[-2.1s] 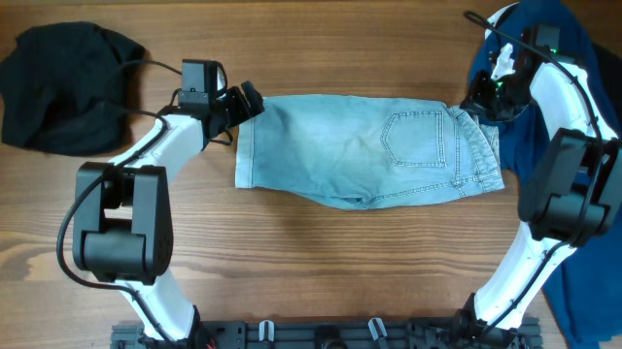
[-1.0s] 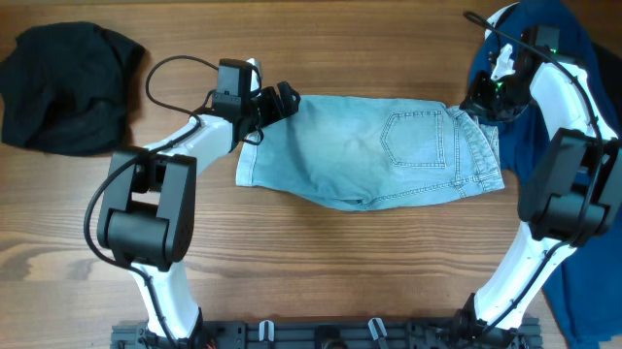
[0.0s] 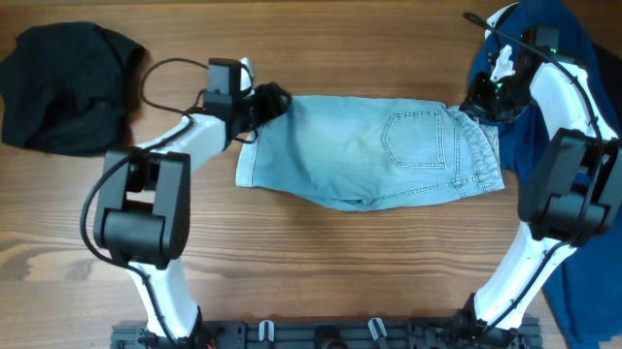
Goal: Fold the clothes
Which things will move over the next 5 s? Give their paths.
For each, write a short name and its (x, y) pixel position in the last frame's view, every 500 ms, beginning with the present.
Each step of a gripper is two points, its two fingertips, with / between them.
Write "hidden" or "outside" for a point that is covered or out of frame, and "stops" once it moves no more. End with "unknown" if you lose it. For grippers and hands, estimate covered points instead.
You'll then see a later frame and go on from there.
light blue denim shorts: (370, 149) (370, 149) (369, 149) (368, 149) (368, 149) (368, 149) (368, 149) (370, 152) (368, 148) (379, 123) (379, 122)
robot's left gripper: (264, 108)/(287, 97) (273, 108)/(289, 100) (272, 89)/(284, 83) (243, 120)/(266, 105) (243, 108)/(264, 95) (243, 113)/(271, 92) (255, 103)/(284, 85) (274, 106)/(275, 105) (276, 91)/(276, 90) (279, 88)/(279, 88) (267, 94)/(267, 93)
robot's right gripper: (461, 109)/(461, 109) (460, 111)/(461, 111) (460, 111)/(461, 111) (460, 112)/(460, 113) (460, 113)/(460, 113) (460, 113)/(460, 114) (459, 114)/(460, 114) (459, 114)/(460, 115) (464, 105)/(465, 105) (496, 62)/(497, 62) (497, 62)/(498, 62)

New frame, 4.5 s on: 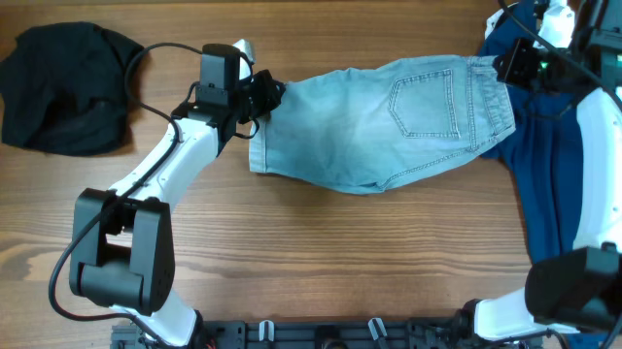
light blue denim shorts: (379, 123) (379, 122) (379, 120) (376, 108) (377, 88) (376, 74) (381, 74) (409, 125) (410, 127) (412, 130) (413, 121)
robot's left gripper: (279, 88)/(279, 88) (267, 94)/(267, 93) (266, 87)/(266, 87) (259, 65)/(260, 65) (242, 34)/(242, 34) (212, 47)/(213, 46) (161, 66)/(162, 66) (129, 90)/(130, 90) (183, 32)/(184, 32) (170, 73)/(171, 73) (150, 76)/(151, 76)
robot's right gripper: (496, 62)/(497, 62) (497, 62)/(498, 62) (497, 62)/(498, 62) (503, 51)/(503, 51) (542, 5)/(543, 5) (540, 13)/(540, 13) outside (601, 25)/(602, 25) (536, 17)/(537, 17) (618, 45)/(619, 45) outside

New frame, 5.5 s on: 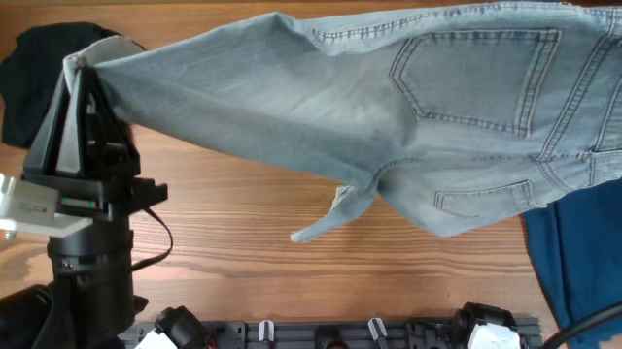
light blue denim shorts: (403, 111) (364, 82) (375, 100) (374, 114) (386, 94) (411, 58) (407, 42) (401, 27) (396, 13) (388, 16) (379, 44)
robot's left gripper: (95, 66)/(96, 66) outside (231, 21)/(232, 20) (227, 38)/(228, 38) (233, 30)/(233, 29) (236, 3)/(236, 3) outside outside outside outside outside
robot's right gripper: outside (532, 1)/(532, 1) (519, 33)/(519, 33) (477, 72)/(477, 73) (491, 33)/(491, 33) outside outside outside outside outside outside

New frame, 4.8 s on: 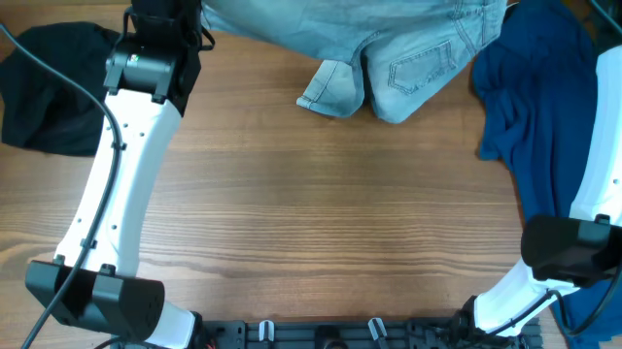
light blue denim shorts: (379, 34) (371, 75) (365, 111) (373, 129) (381, 153) (390, 177) (395, 186) (394, 188) (395, 191) (400, 192) (404, 192)
robot's left gripper: outside (241, 37)/(242, 37) (270, 94)/(270, 94) (272, 98)/(272, 98) (276, 127)/(277, 127) (288, 159)/(289, 159) (310, 210)/(327, 211) (291, 167)/(322, 164) (291, 143)/(325, 141) (323, 126)/(352, 126) (334, 119)/(355, 120)
robot's right gripper: outside (496, 24)/(496, 24) (490, 73)/(491, 73) (494, 74)/(494, 74) (505, 103)/(505, 103) (471, 187)/(472, 187) (464, 203)/(466, 204) (402, 265)/(409, 267) (365, 220)/(397, 231) (386, 166)/(426, 183) (405, 147)/(440, 170)

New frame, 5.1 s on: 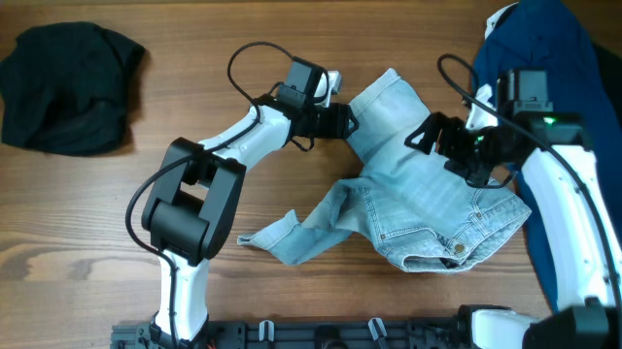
light blue denim shorts: (404, 192) (404, 192) (405, 192) (369, 163) (329, 148) (313, 142) (313, 142) (313, 142) (315, 142) (312, 140) (319, 127)
robot's left gripper: (334, 124)/(356, 125) (332, 140)/(358, 139) (351, 127)/(354, 127) (285, 84)/(285, 84) (224, 67)/(224, 67) (205, 80)/(231, 54) (235, 84)/(263, 63) (247, 98)/(277, 80) (252, 102)/(283, 85) (256, 103)/(290, 87) (280, 118)/(312, 106)
robot's right gripper: (409, 140)/(445, 162) (418, 121)/(456, 141) (403, 126)/(441, 141) (395, 124)/(434, 134) (388, 111)/(425, 122) (383, 125)/(420, 137) (367, 170)/(379, 171) (373, 136)/(402, 153) (420, 98)/(441, 115) (415, 111)/(424, 119) (422, 79)/(422, 80)

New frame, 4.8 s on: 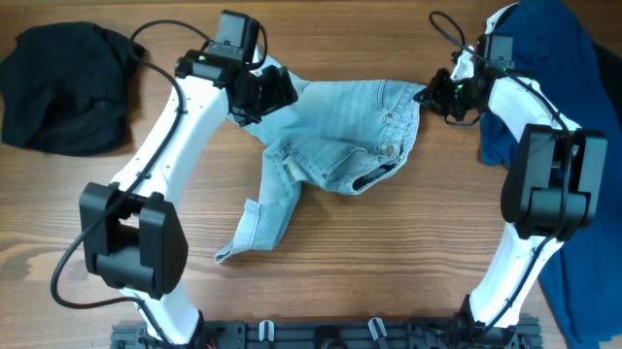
light blue denim shorts: (311, 139) (330, 109) (332, 105) (332, 105) (332, 105) (333, 105) (333, 106) (332, 109) stops
robot's left gripper: (264, 110)/(296, 97) (308, 125)/(340, 117) (298, 122)/(332, 115) (262, 117)/(296, 108) (257, 117)/(293, 107) (254, 118)/(290, 107) (248, 119)/(284, 107) (262, 161)/(293, 149) (334, 243)/(371, 244) (322, 240)/(355, 243) (337, 226)/(354, 230)
robot's right gripper: (417, 98)/(417, 98) (440, 52)/(440, 53) (449, 70)/(483, 93) (422, 92)/(459, 112) (372, 130)/(408, 147) (388, 140)/(398, 144) (393, 154)/(393, 154) (428, 124)/(429, 125) (428, 120)/(428, 120) (423, 118)/(423, 119) (420, 118)/(420, 118)

